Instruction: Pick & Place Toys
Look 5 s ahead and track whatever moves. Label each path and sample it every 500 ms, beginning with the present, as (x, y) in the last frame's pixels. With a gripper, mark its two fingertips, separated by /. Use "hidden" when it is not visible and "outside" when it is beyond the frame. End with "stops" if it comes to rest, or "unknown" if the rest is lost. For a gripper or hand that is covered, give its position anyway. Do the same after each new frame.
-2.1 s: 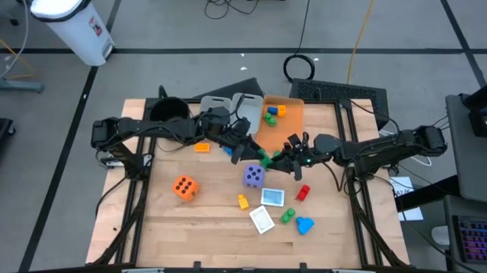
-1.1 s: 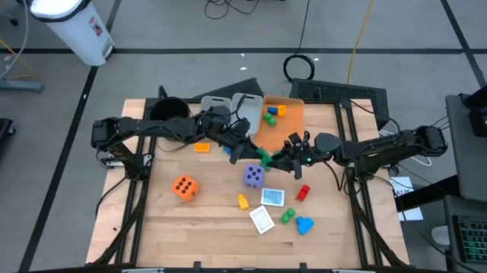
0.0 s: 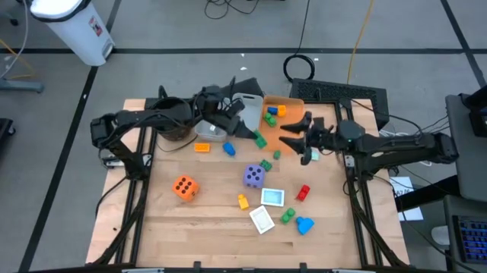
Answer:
green toy brick: (259, 140) (258, 126) (258, 126) (258, 125) (257, 125) (260, 121) (270, 111) (277, 106) (279, 117) (282, 121) hidden
robot's left gripper: (257, 139)/(257, 138) (256, 126)/(256, 124) (255, 126)/(256, 123) (256, 124)/(256, 122) (256, 124)/(256, 122) (258, 113)/(257, 109) (246, 80)/(241, 77) (248, 90)/(242, 90) (243, 89)/(236, 91) (246, 95)/(239, 97) (247, 99)/(240, 101)
robot's right gripper: (279, 137)/(280, 127) (265, 137)/(268, 126) (260, 129)/(262, 121) (258, 132)/(260, 124) (259, 130)/(259, 127) (261, 130)/(262, 127) (276, 115)/(278, 111) (278, 113)/(280, 108) (282, 123)/(283, 119) (281, 122)/(282, 119) (290, 116)/(291, 112)

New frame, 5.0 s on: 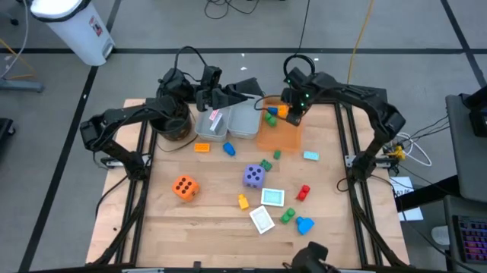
robot's left gripper: (247, 99)/(240, 101) (248, 98)/(242, 100) (249, 98)/(243, 100) (249, 98)/(243, 100) (249, 98)/(243, 100) (249, 98)/(243, 100) (249, 98)/(244, 100) (247, 100)/(241, 102) (223, 79)/(221, 83) (211, 93)/(209, 97) (209, 111)/(206, 115)
robot's right gripper: (290, 116)/(291, 112) (292, 112)/(293, 109) (289, 111)/(290, 108) (287, 110)/(288, 107) (286, 109)/(288, 106) (286, 110)/(288, 105) (288, 105)/(291, 98) (281, 95)/(285, 88) (265, 92)/(269, 88) (240, 106)/(240, 101) (263, 128)/(264, 121)

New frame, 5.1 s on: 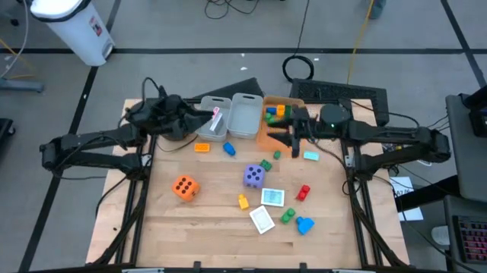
light blue flat block: (310, 155) (310, 155) (310, 155) (310, 155) (310, 155) hidden hidden (309, 144) (283, 131) (268, 133) (266, 137)
robot's left gripper: (214, 113)/(212, 117) (225, 118)/(223, 122) (226, 119)/(223, 123) (226, 119)/(223, 123) (226, 119)/(223, 122) (226, 119)/(223, 122) (226, 119)/(223, 122) (226, 118)/(224, 121) (239, 122)/(240, 124) (256, 136)/(259, 136) (260, 134)/(263, 134)
robot's right gripper: (267, 133)/(267, 126) (305, 153)/(306, 144) (315, 158)/(318, 146) (312, 161)/(315, 150) (311, 160)/(313, 150) (311, 161)/(313, 151) (315, 159)/(317, 154) (312, 151)/(314, 146) (278, 133)/(280, 127) (267, 136)/(269, 130) (264, 142)/(265, 136)

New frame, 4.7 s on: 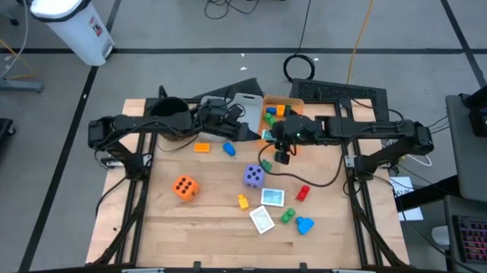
green square toy brick: (266, 165) (266, 165) (266, 165) (266, 165) (266, 165) (255, 153) stops
light blue flat block: (268, 135) (266, 138) (266, 139) (265, 139) (264, 138) (289, 183) (294, 192) (294, 192) (294, 192) (294, 192) hidden
red toy block: (303, 193) (303, 193) (303, 193) (303, 193) (303, 193) (321, 203) (325, 206) stops
robot's left gripper: (258, 138)/(261, 137) (258, 138)/(261, 138) (258, 137)/(261, 137) (259, 138)/(260, 138) (260, 139)/(260, 139) (258, 137)/(259, 137) (265, 124)/(265, 124) (264, 126)/(261, 129) (264, 136)/(260, 141) (258, 143)/(253, 148) (256, 144)/(250, 149)
robot's right gripper: (266, 140)/(268, 134) (262, 142)/(263, 135) (261, 143)/(262, 137) (262, 143)/(263, 137) (258, 148)/(260, 136) (260, 141)/(262, 132) (265, 141)/(267, 132) (289, 158)/(289, 147) (299, 189)/(301, 177) (293, 191)/(297, 182) (294, 195)/(298, 187)

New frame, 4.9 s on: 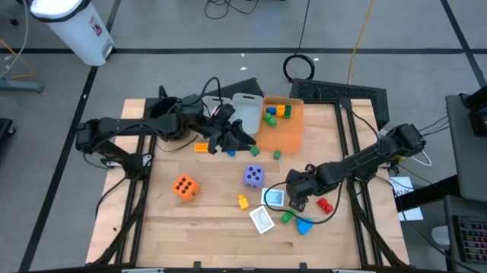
light blue flat block: hidden hidden hidden hidden hidden (281, 168) (265, 146) (259, 142) (260, 138) (260, 135) (255, 135)
robot's left gripper: (256, 143)/(250, 149) (256, 143)/(251, 149) (256, 143)/(251, 149) (256, 144)/(251, 149) (256, 141)/(251, 147) (256, 141)/(253, 145) (257, 138)/(258, 140) (253, 138)/(256, 140) (253, 138)/(256, 140) (252, 134)/(256, 135) (248, 136)/(253, 137)
robot's right gripper: (294, 195)/(298, 187) (294, 194)/(297, 185) (296, 198)/(300, 190) (297, 195)/(299, 191) (294, 191)/(297, 186) (278, 173)/(279, 168) (264, 150)/(266, 143) (259, 148)/(261, 142) (262, 140)/(264, 134) (255, 140)/(257, 134) (252, 139)/(253, 133)

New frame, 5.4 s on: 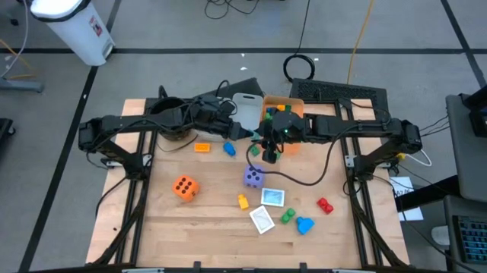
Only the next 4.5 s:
light blue flat block: (256, 136) (256, 136) (255, 136) (253, 135) (248, 122) (246, 115) (248, 115) (250, 115) (251, 114) (264, 111)
robot's left gripper: (249, 133)/(254, 134) (250, 133)/(253, 134) (251, 134)/(252, 134) (250, 132)/(251, 132) (244, 118)/(244, 118) (243, 113)/(243, 115) (247, 115)/(247, 117) (247, 115)/(247, 117) (247, 109)/(247, 114) (223, 82)/(221, 87)
robot's right gripper: (252, 140)/(253, 134) (252, 140)/(253, 134) (251, 140)/(253, 133) (254, 141)/(256, 130) (262, 119)/(266, 109) (256, 118)/(258, 111) (252, 121)/(253, 115) (253, 117)/(253, 115) (253, 116)/(254, 115) (267, 114)/(268, 112)

